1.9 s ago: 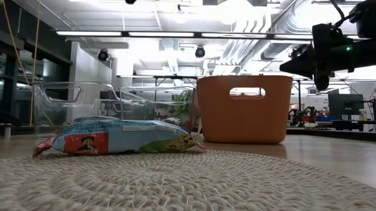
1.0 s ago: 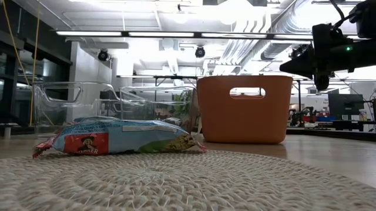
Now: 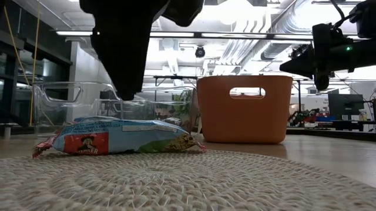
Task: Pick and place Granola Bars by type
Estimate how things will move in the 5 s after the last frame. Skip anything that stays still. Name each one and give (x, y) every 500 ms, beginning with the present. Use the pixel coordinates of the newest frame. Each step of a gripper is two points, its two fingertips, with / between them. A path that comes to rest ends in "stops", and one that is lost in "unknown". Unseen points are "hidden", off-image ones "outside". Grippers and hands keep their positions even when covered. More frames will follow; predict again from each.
blue Quaker granola bar: (120, 137) (120, 137) (120, 137) (120, 137) (119, 137) (119, 138) (132, 98) hidden hidden hidden hidden
robot's left gripper: (133, 92)/(139, 84) (129, 106)/(131, 99) (138, 104)/(141, 97) (129, 121)/(128, 119) (125, 140)/(123, 141) (126, 146)/(124, 149) (135, 110)/(134, 109) outside outside outside outside

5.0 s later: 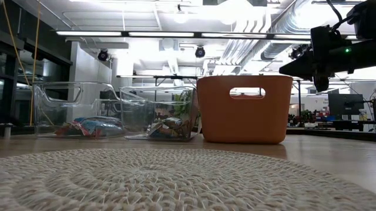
blue Quaker granola bar: hidden hidden hidden (97, 99) (105, 114) (109, 118) stops
robot's left gripper: outside (110, 32)/(116, 32) (108, 81)/(114, 80) (96, 102)/(102, 102) (97, 103)/(109, 102) (149, 48)/(154, 41) outside outside outside (81, 2)/(81, 2) (87, 31)/(87, 31)

